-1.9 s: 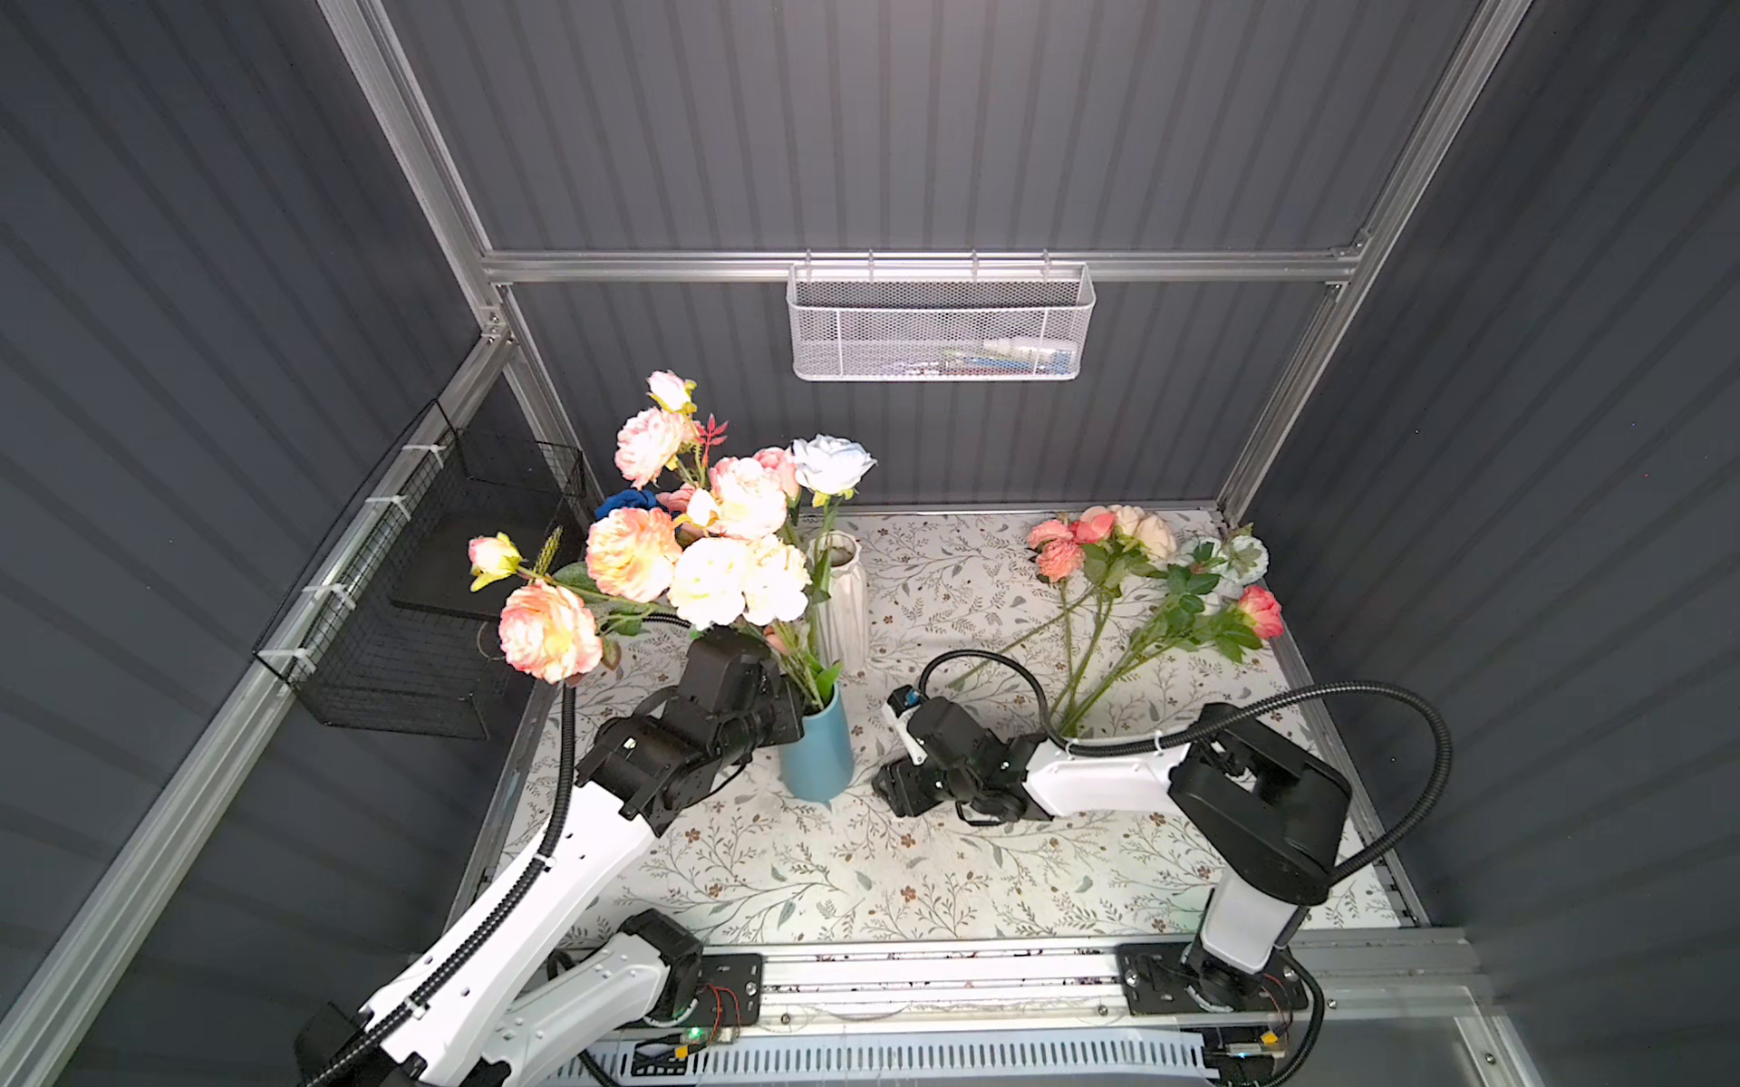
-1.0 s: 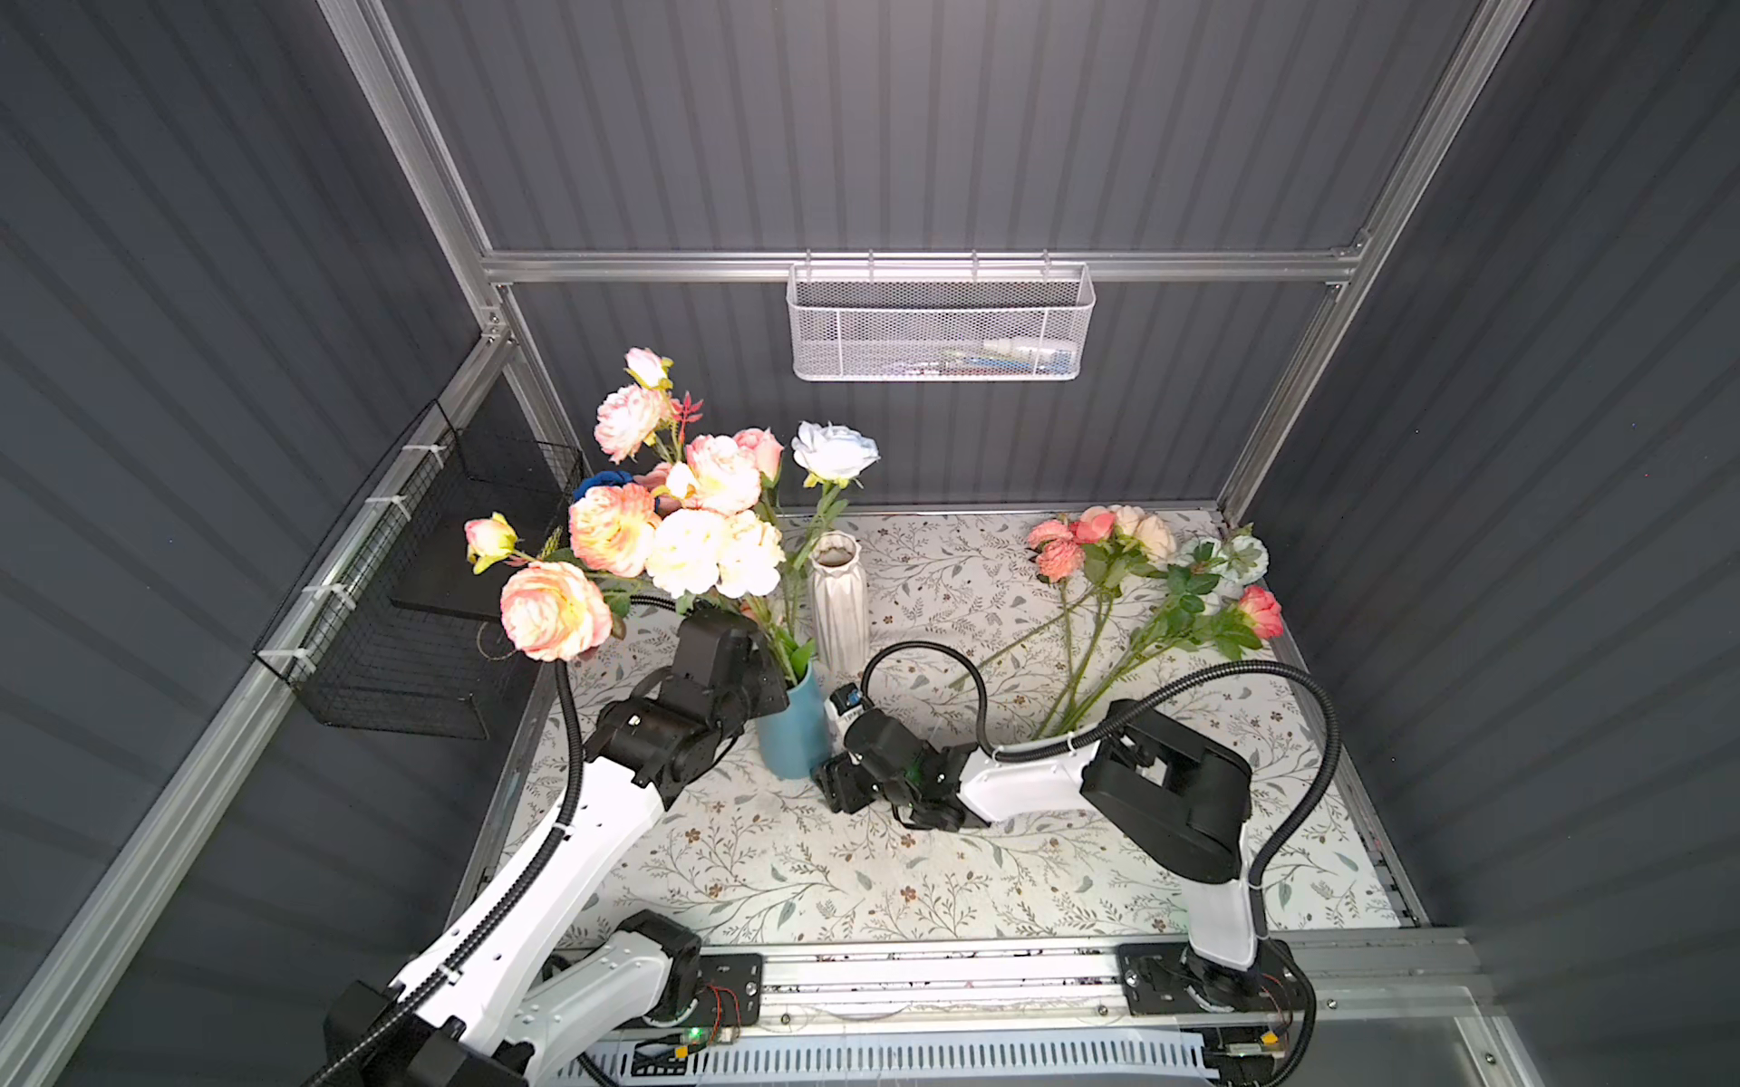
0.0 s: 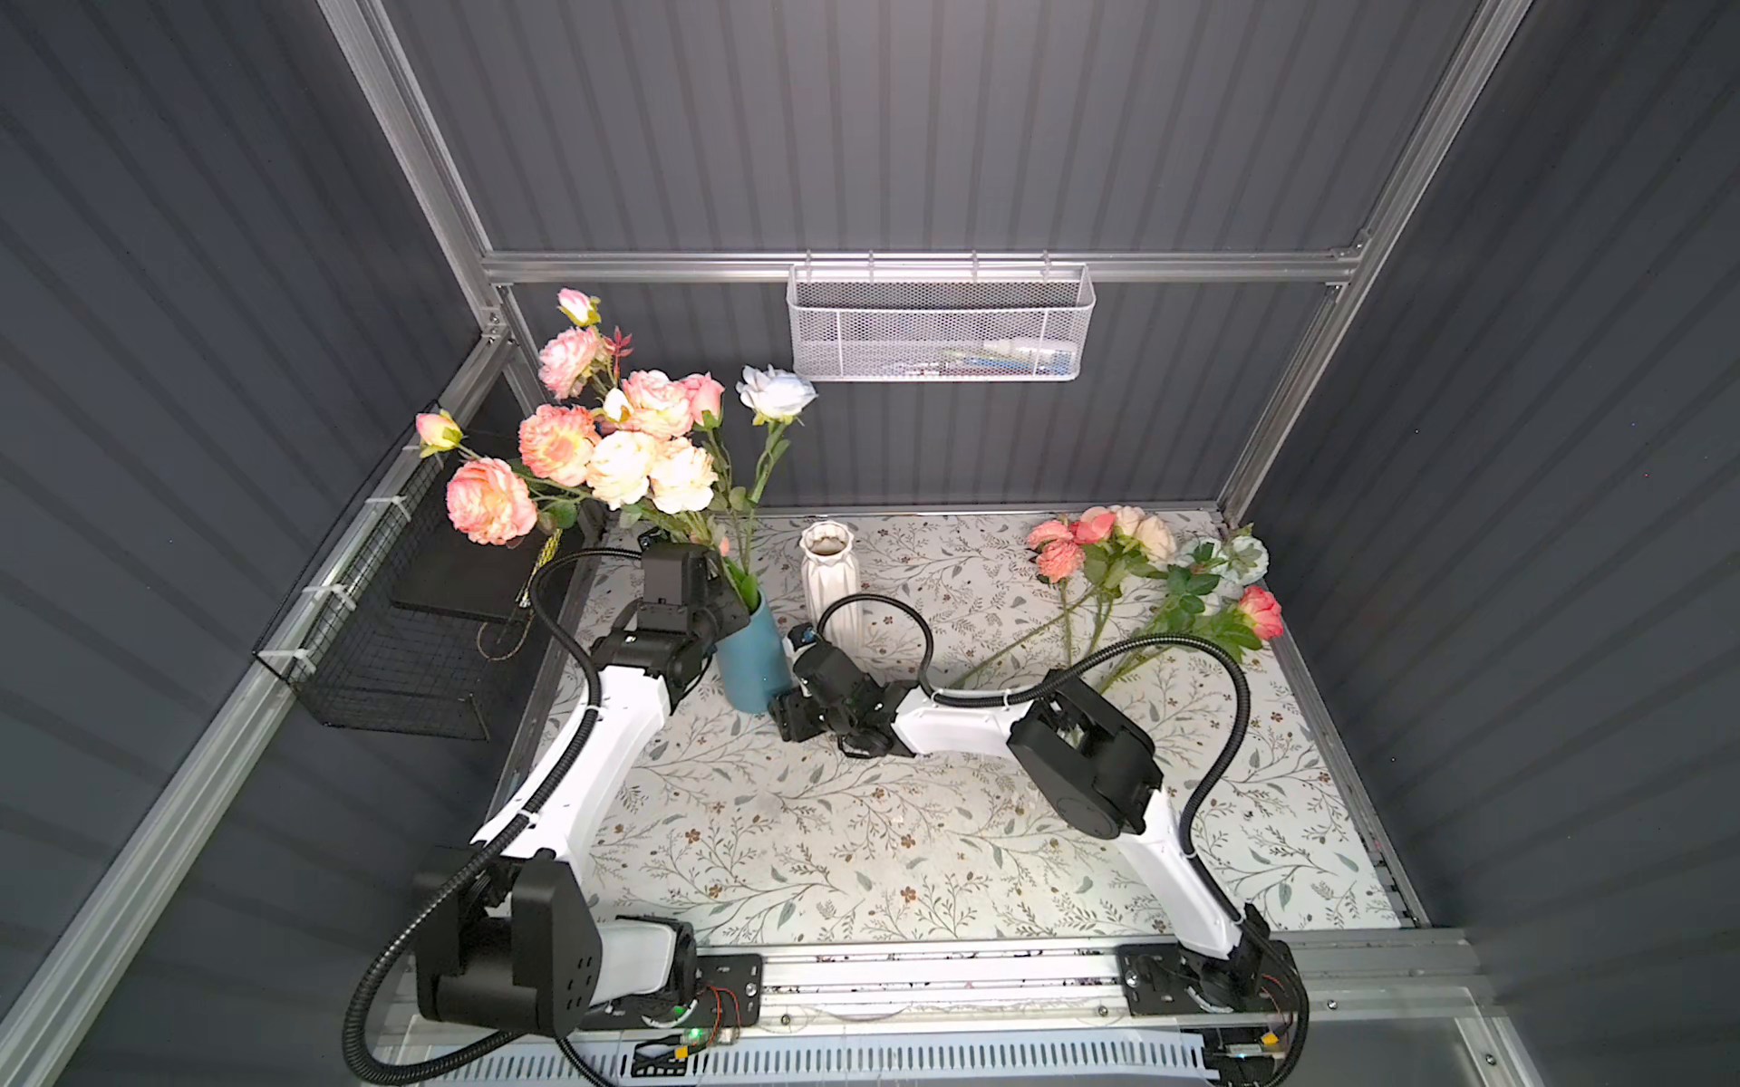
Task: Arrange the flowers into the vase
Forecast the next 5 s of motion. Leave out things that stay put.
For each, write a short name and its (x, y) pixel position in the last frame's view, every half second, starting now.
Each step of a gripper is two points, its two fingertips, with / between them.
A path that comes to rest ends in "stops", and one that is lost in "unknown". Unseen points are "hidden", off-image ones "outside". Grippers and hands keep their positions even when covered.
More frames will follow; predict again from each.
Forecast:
robot's left gripper: (707, 606)/(730, 594) (705, 603)/(731, 589) (687, 613)/(724, 593) (670, 609)/(711, 586) (658, 641)/(699, 614) (680, 712)/(730, 673) (714, 744)/(762, 704) stops
robot's right gripper: (768, 708)/(806, 694) (797, 721)/(835, 708) (809, 720)/(848, 708) (810, 718)/(850, 707) (818, 713)/(858, 701) (842, 696)/(882, 686) (844, 540)/(887, 538) (829, 538)/(866, 537) (855, 544)/(857, 544) (861, 558)/(864, 558) (840, 559)/(851, 557)

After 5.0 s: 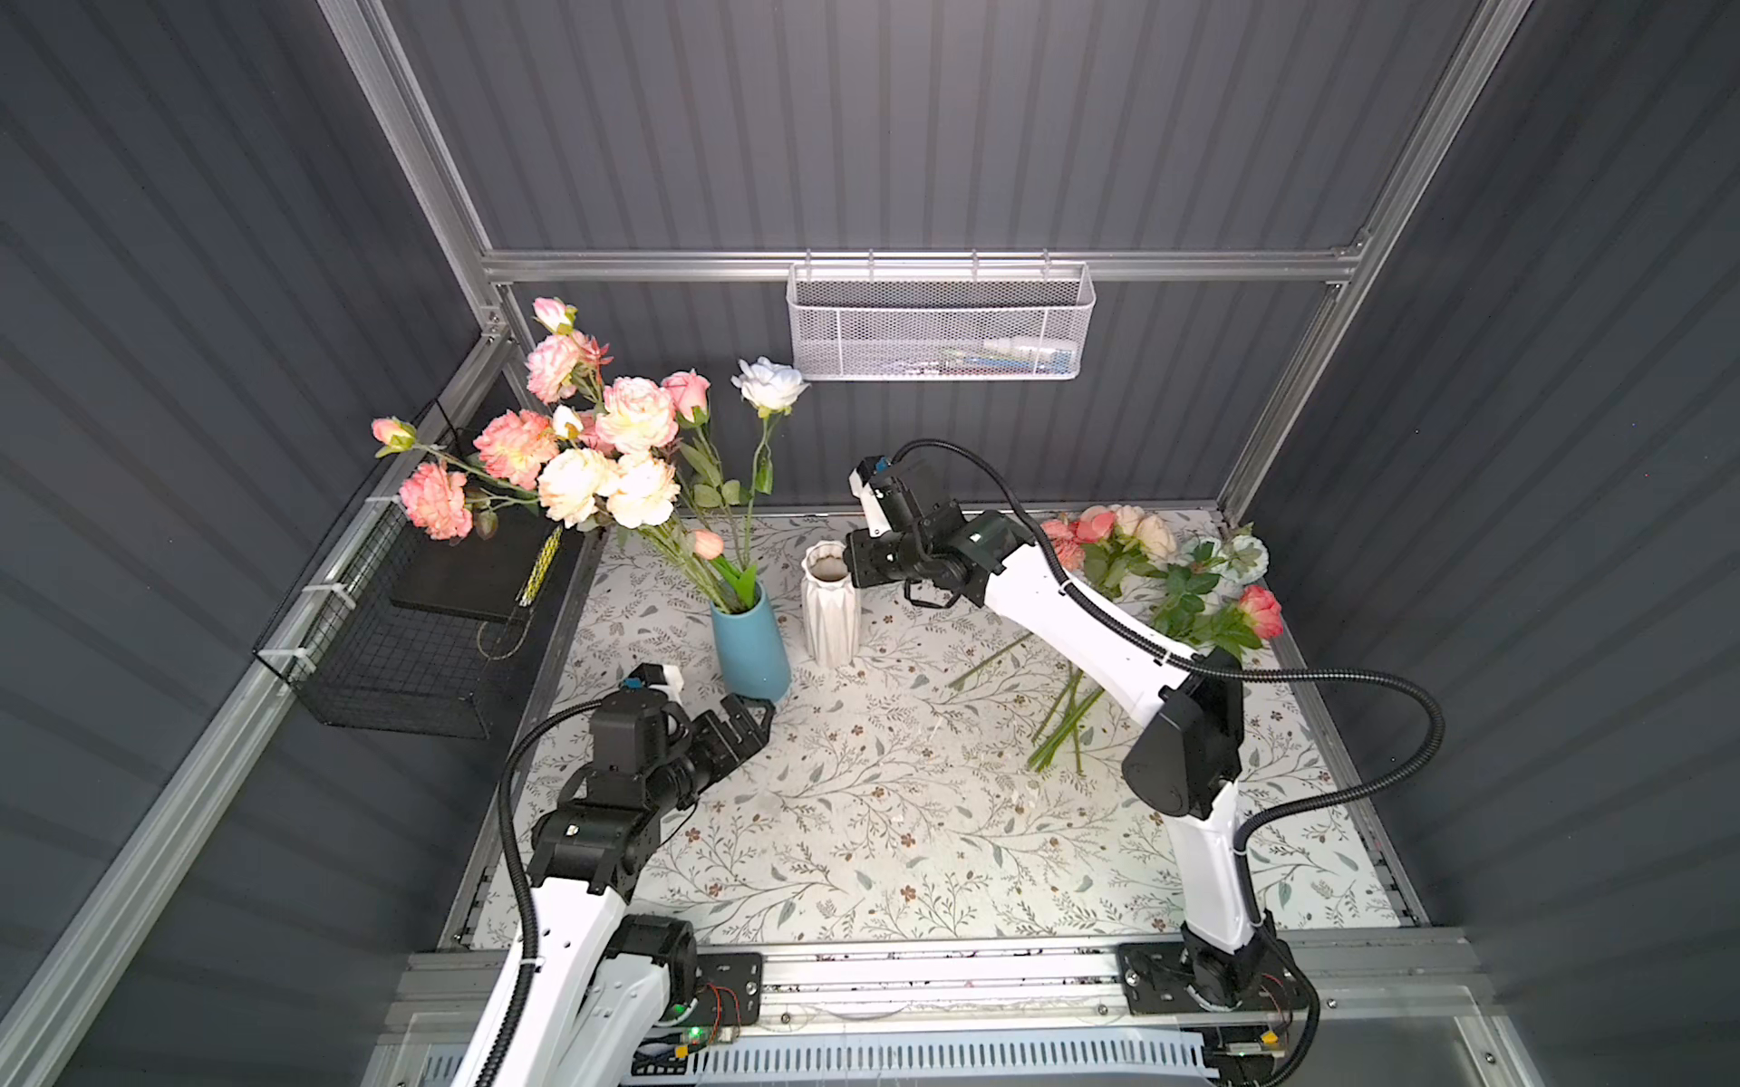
white ribbed vase: (832, 606) (832, 598) (832, 595) (832, 595) (832, 595) (832, 595) (832, 595) (832, 595) (859, 622) (903, 690) (941, 712)
robot's right gripper: (841, 559)/(851, 558) (819, 547)/(850, 542) (831, 541)/(891, 526) (840, 607)/(892, 583) (810, 595)/(861, 564) (796, 582)/(848, 552) (798, 586)/(849, 555) (798, 592)/(840, 563) (825, 628)/(866, 596) (870, 701)/(915, 664) (905, 719)/(956, 682)

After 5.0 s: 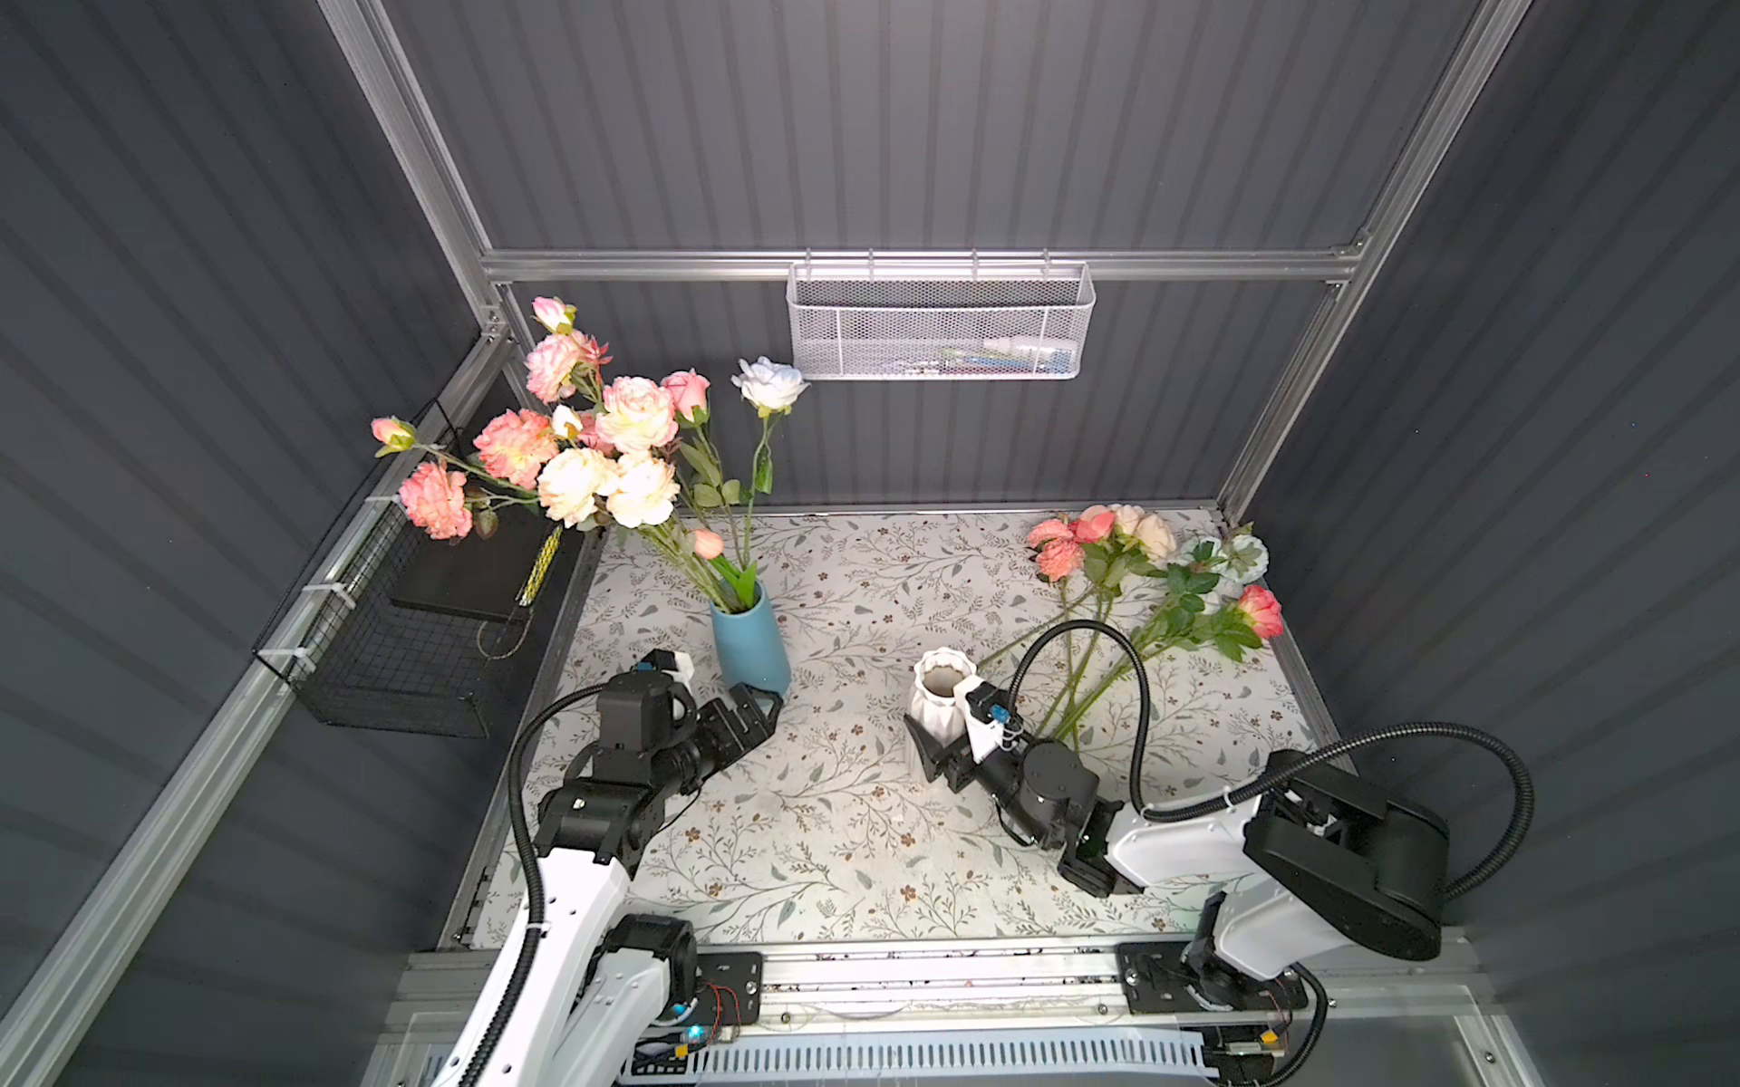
peach peony stem: (1063, 609) (1063, 609) (1063, 609) (1063, 609) (1062, 608) (1061, 607) (1056, 559) (1067, 451) (1046, 400) (1012, 471) (979, 542)
robot's left gripper: (729, 736)/(779, 699) (736, 732)/(786, 697) (770, 726)/(820, 697) (776, 726)/(826, 698) (777, 732)/(827, 705) (778, 732)/(828, 705) (779, 733)/(829, 706) (779, 733)/(829, 706) (782, 731)/(831, 703) stops
robot's right gripper: (905, 719)/(956, 682) (920, 736)/(981, 691) (1015, 707)/(1079, 683) (1063, 647)/(1125, 665) (1061, 635)/(1087, 642) (1061, 646)/(1069, 648) (1048, 615)/(1052, 616) (1066, 535)/(1070, 534) (974, 523)/(978, 520) (931, 580)/(935, 578) (943, 631)/(967, 620)

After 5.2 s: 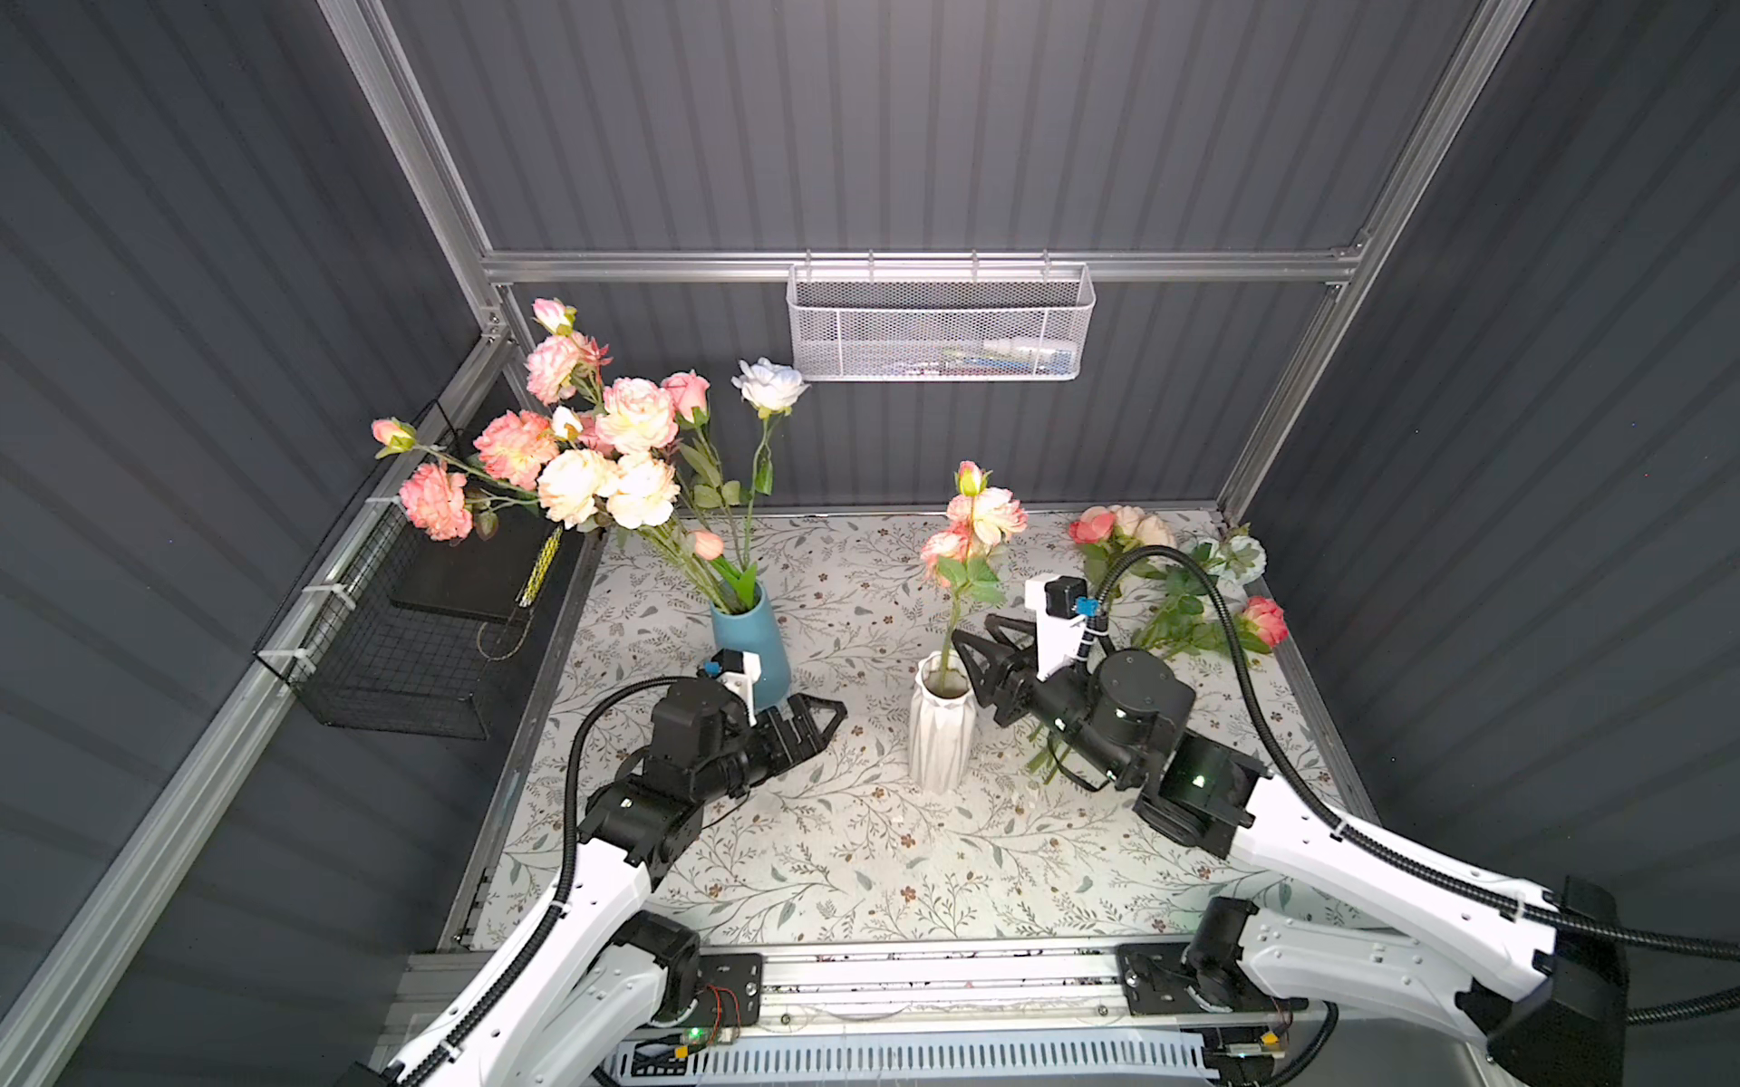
pale blue flower stem: (1180, 611) (1180, 611) (1180, 611) (1180, 611) (1180, 612) (1180, 614) (1178, 613) (1174, 543) (1198, 453) (1187, 362) (972, 373)
robot's left gripper: (798, 735)/(844, 708) (814, 742)/(863, 719) (810, 741)/(860, 720) (808, 745)/(859, 724) (807, 745)/(859, 724) (807, 749)/(859, 729) (805, 750)/(857, 730) (805, 748)/(857, 728) (803, 704)/(855, 693) (821, 667)/(864, 678) (852, 598)/(874, 632)
robot's right gripper: (954, 633)/(985, 619) (1022, 673)/(1052, 667) (1110, 673)/(1129, 683) (1105, 640)/(1121, 648) (1113, 649)/(1128, 656) (1122, 639)/(1138, 646) (1126, 664)/(1130, 666) (1131, 624)/(1133, 625) (1132, 614)/(1135, 615) (1109, 610)/(1111, 609) (925, 693)/(926, 690)

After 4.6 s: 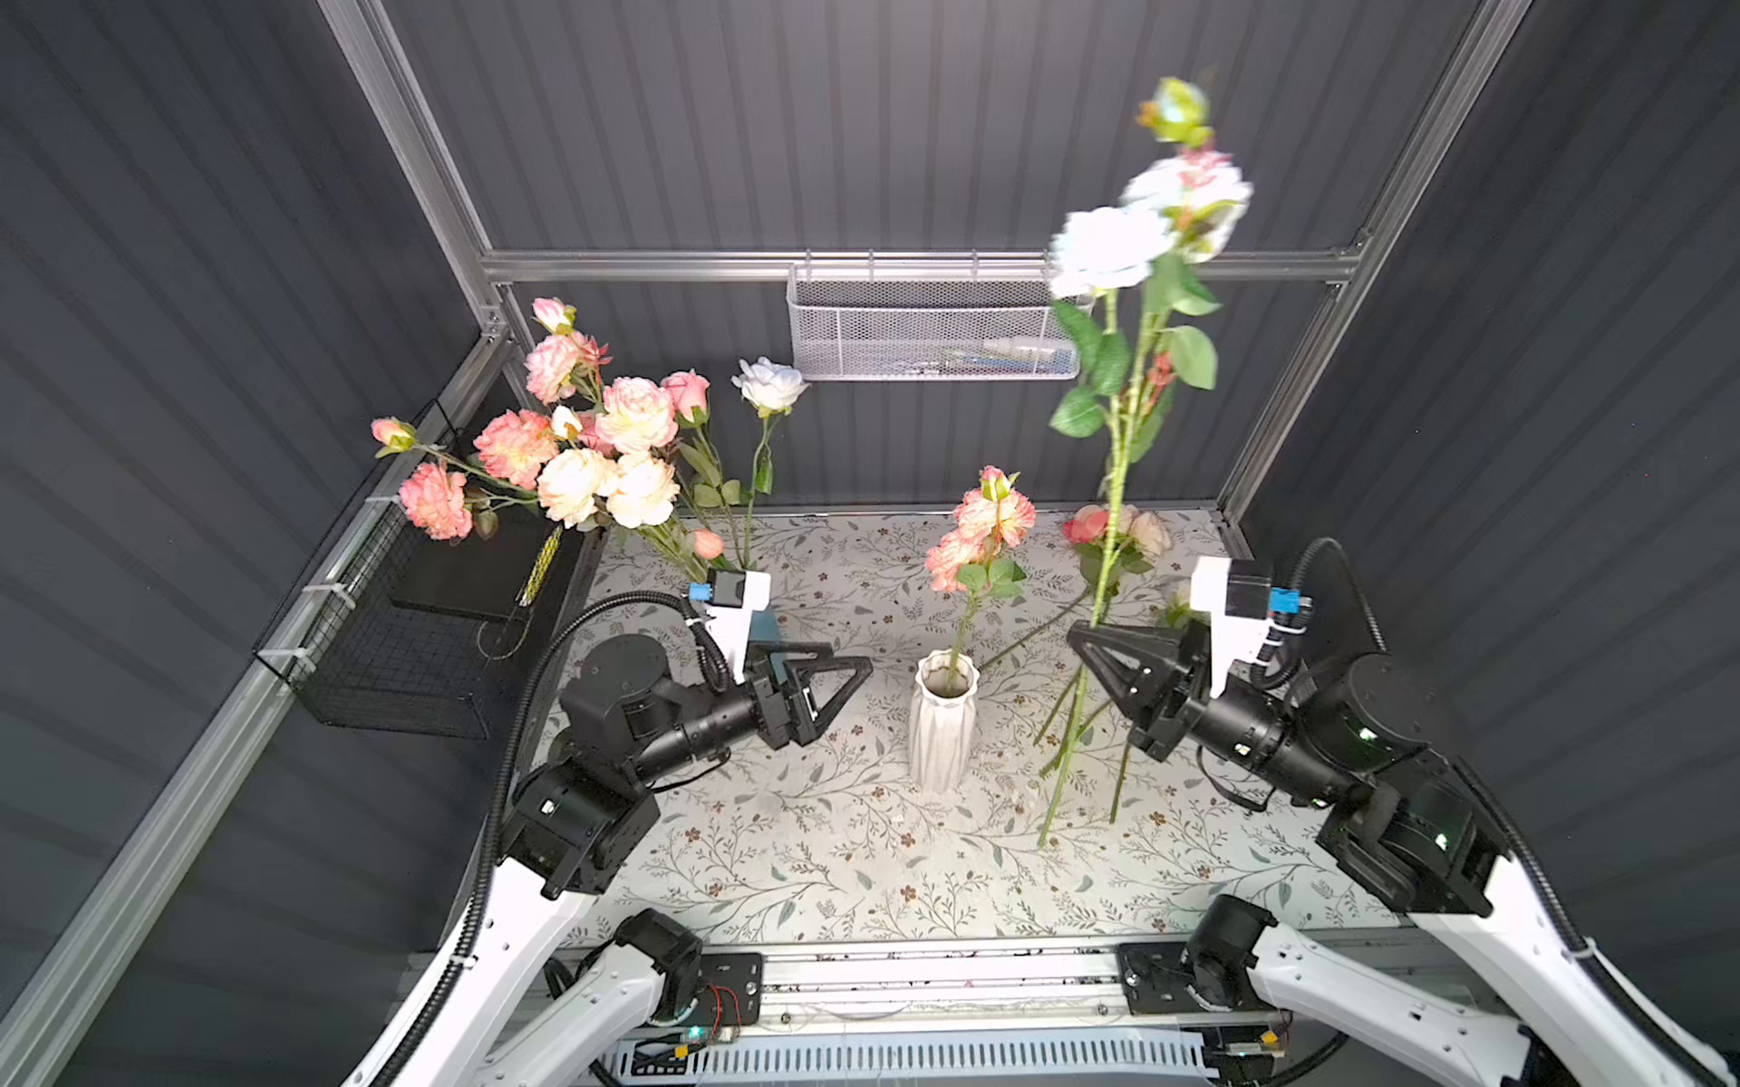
pale blue flower stem: (1126, 337) (917, 386) (792, 385) (795, 307) (804, 260) (842, 338) (880, 416) (911, 478) stops
robot's left gripper: (832, 650)/(867, 666) (860, 595)/(876, 628) (875, 601)/(876, 607) (868, 524)/(869, 527) (905, 429)/(908, 432) (913, 536)/(915, 537) (876, 562)/(927, 592) (813, 623)/(867, 637) (808, 689)/(856, 692) (795, 694)/(841, 702) (790, 696)/(837, 705)
robot's right gripper: (1067, 630)/(1069, 628) (902, 699)/(903, 696) (865, 681)/(867, 678) (948, 694)/(972, 645) (1021, 693)/(1047, 644) (1059, 695)/(1088, 648) (1032, 703)/(1069, 655) (1045, 673)/(1083, 664) (1088, 695)/(1113, 710) (1092, 680)/(1117, 694) (1107, 675)/(1132, 689)

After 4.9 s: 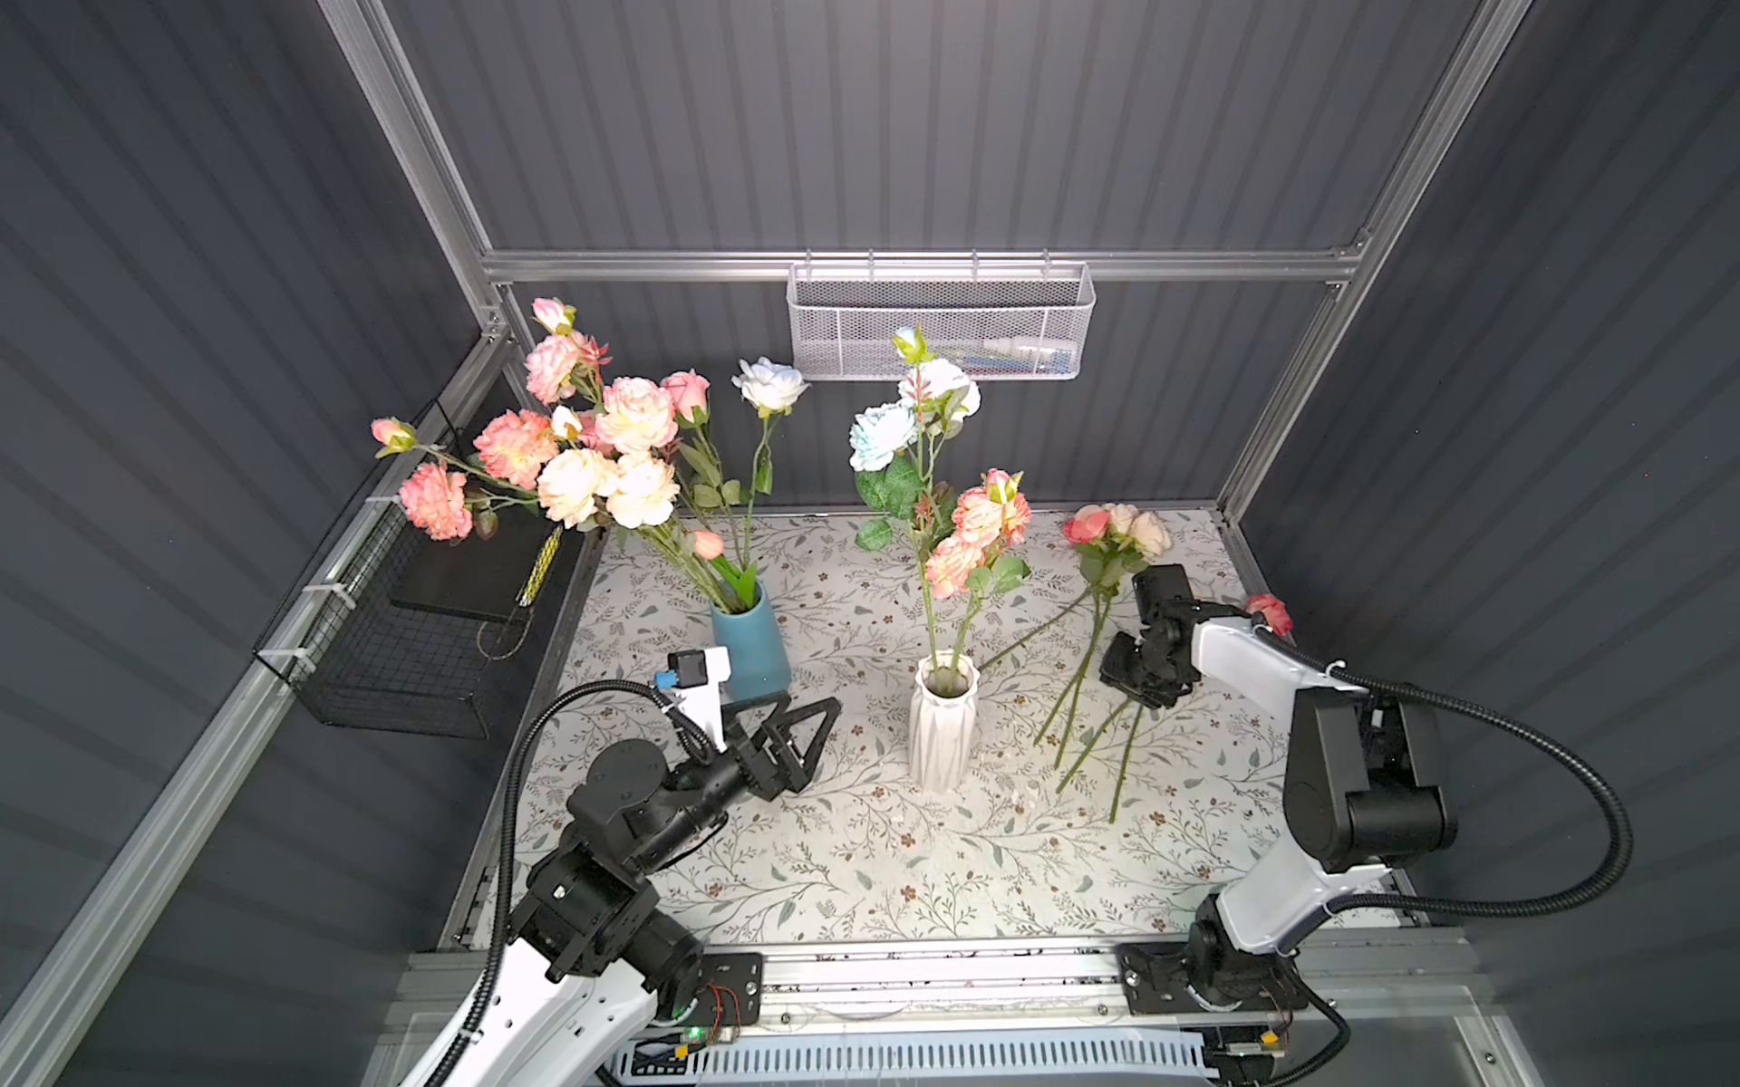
coral pink rose stem: (1191, 663) (1184, 664) (1177, 666) (1157, 623) (1084, 545) (998, 458) (929, 402) (923, 471) (917, 540) (913, 582) (913, 582)
robot's right gripper: (1105, 681)/(1129, 695) (1111, 693)/(1136, 706) (1119, 705)/(1125, 708) (1116, 689)/(1118, 691) (1120, 629)/(1123, 630) (1037, 625)/(1040, 622) (912, 614)/(915, 611) (922, 644)/(925, 642) (945, 693)/(982, 662) (1033, 684)/(1064, 678) (1115, 678)/(1143, 692)

